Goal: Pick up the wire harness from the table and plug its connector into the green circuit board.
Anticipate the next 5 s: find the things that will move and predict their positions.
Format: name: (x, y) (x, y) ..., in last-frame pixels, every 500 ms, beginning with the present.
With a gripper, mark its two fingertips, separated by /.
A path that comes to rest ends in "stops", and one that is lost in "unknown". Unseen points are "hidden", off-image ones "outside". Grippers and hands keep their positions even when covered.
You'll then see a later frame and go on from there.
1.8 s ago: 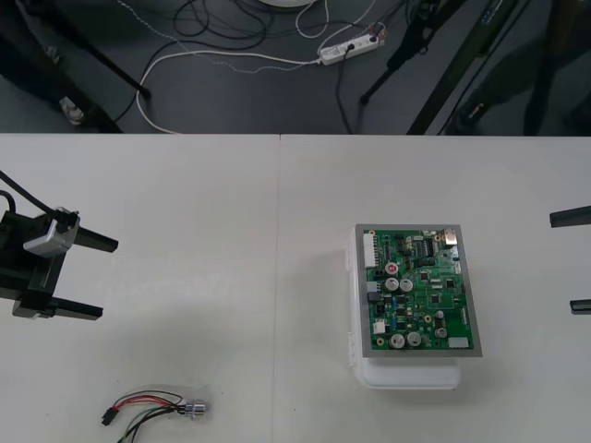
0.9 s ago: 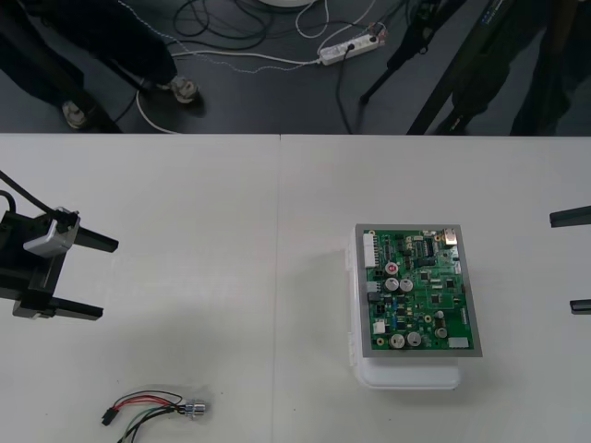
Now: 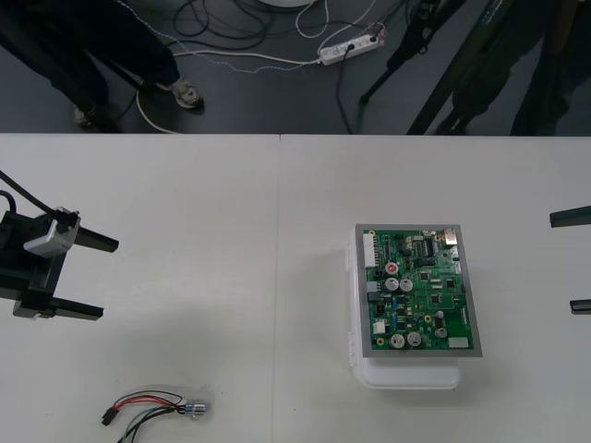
robot's left gripper: (94, 314)/(110, 255) (95, 314)/(111, 255) (105, 319)/(119, 261) (101, 311)/(125, 250) (115, 323)/(154, 269) (112, 313)/(164, 296) (128, 318)/(175, 331) (138, 323)/(172, 360) (158, 329)/(169, 386) (167, 357)/(163, 418) (187, 361)/(180, 419)
robot's right gripper: (566, 297)/(548, 222) (559, 317)/(542, 244) (561, 314)/(543, 239) (568, 307)/(548, 229) (552, 302)/(535, 223) (522, 299)/(508, 223) (494, 283)/(484, 209) (475, 275)/(465, 202) (464, 274)/(453, 202) (446, 297)/(426, 224) (439, 293)/(422, 219)

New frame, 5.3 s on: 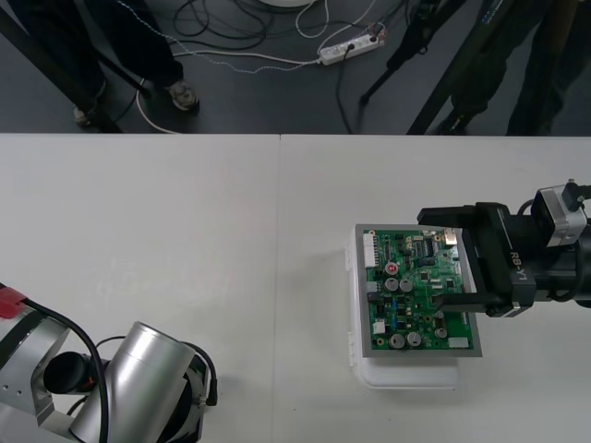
robot's left gripper: (186, 377)/(177, 437) (188, 369)/(180, 426) (186, 373)/(179, 429) (184, 380)/(177, 437) (182, 387)/outside (185, 386)/(179, 441) (186, 386)/(181, 441) (185, 402)/(182, 433) (185, 407)/(183, 428) (190, 376)/(191, 398) (180, 330)/(188, 350)
robot's right gripper: (434, 292)/(418, 217) (431, 293)/(418, 218) (428, 283)/(420, 209) (416, 272)/(415, 199) (421, 273)/(417, 197) (421, 271)/(416, 193) stops

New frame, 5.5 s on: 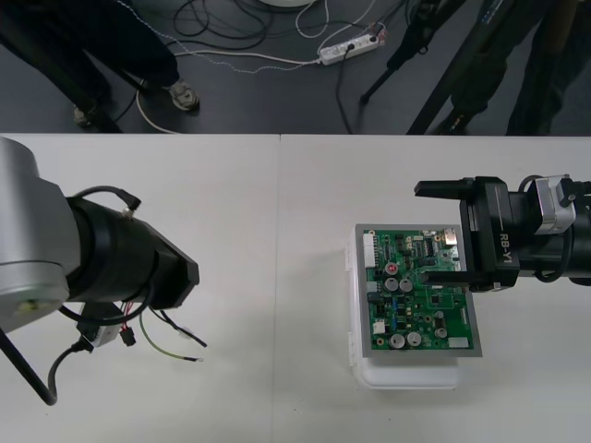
multicolored wire harness: (157, 309) (141, 258) (144, 237) (163, 224) (189, 217) (215, 210) (268, 231) (331, 251) (371, 247) (378, 248) (401, 262)
robot's left gripper: (167, 267)/(182, 281) (124, 206)/(144, 212) (109, 191)/(121, 182) (122, 199)/(126, 178) (149, 204)/(150, 178) (183, 253)/(184, 229) (238, 318)/(241, 289) (310, 340)/(310, 312) (358, 329)/(347, 301) (373, 338)/(358, 312) (396, 355)/(380, 326)

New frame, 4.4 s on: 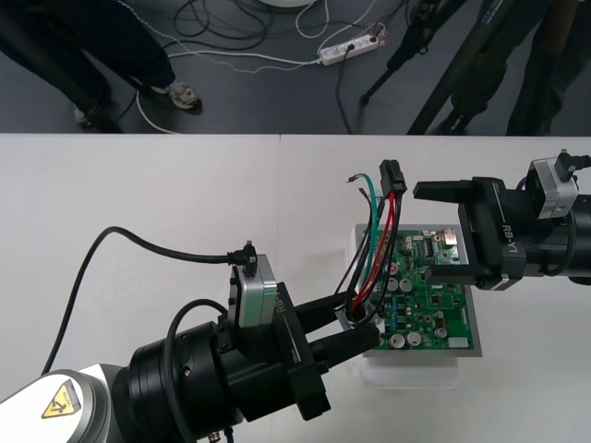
multicolored wire harness: (372, 246) (402, 260) (398, 268) (395, 276) (408, 290) (406, 298) (399, 301) (399, 304) stops
robot's left gripper: (369, 336)/(354, 310) (393, 351)/(378, 323) (391, 359)/(377, 331) (371, 371)/(364, 342) (369, 388)/(367, 363) (349, 395)/(354, 371) (330, 397)/(342, 376) (327, 401)/(341, 380) stops
robot's right gripper: (425, 263)/(413, 191) (427, 261)/(416, 191) (432, 257)/(421, 186) (460, 252)/(444, 177) (474, 246)/(455, 170) (476, 243)/(458, 169) (501, 233)/(478, 158) (528, 220)/(502, 146) (548, 211)/(511, 139) (524, 250)/(466, 168) (528, 246)/(463, 154)

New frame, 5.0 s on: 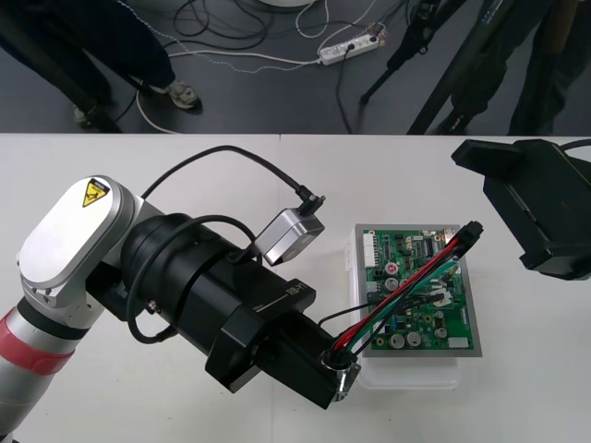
multicolored wire harness: (400, 307) (401, 307) (402, 307) (404, 307) (404, 307) (406, 311) (406, 311) (407, 303) (408, 293) (413, 283) (441, 267)
robot's left gripper: (326, 400)/(341, 381) (331, 403)/(346, 383) (331, 403)/(346, 383) (331, 403)/(346, 383) (331, 403)/(346, 383) (331, 403)/(346, 383) (331, 403)/(346, 383) (328, 398)/(368, 347) (335, 376)/(372, 331) (279, 301)/(313, 268) (237, 265)/(266, 229)
robot's right gripper: (528, 246)/(463, 154) (501, 287)/(425, 190) (516, 293)/(429, 185) (528, 307)/(431, 191) (515, 300)/(433, 204) (485, 251)/(473, 237) (485, 251)/(473, 237) (486, 250)/(474, 237) (487, 243)/(476, 230) (486, 240)/(475, 228) (514, 242)/(504, 231)

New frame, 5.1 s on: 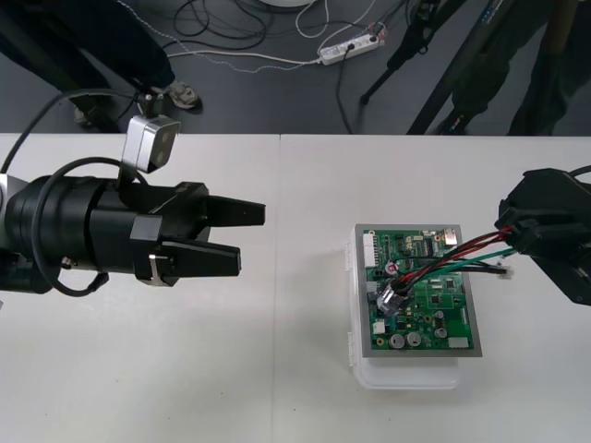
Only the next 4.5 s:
multicolored wire harness: (448, 264) (454, 251) (426, 239) (408, 237) (390, 235) (380, 230) (376, 233) (372, 239) stops
robot's left gripper: (236, 265)/(260, 223) (235, 232)/(240, 174) (244, 229)/(246, 159) (251, 225)/(257, 138) (261, 235)/(269, 147) (291, 251)/(299, 163) (316, 253)/(322, 173) (328, 256)/(334, 174) (339, 268)/(346, 181) (362, 270)/(366, 183)
robot's right gripper: (518, 233)/(509, 223) (516, 221)/(509, 212) (468, 210)/(464, 200) (438, 190)/(436, 179) (413, 203)/(411, 193) (399, 200)/(399, 189) (388, 210)/(388, 200) (386, 212)/(385, 201) stops

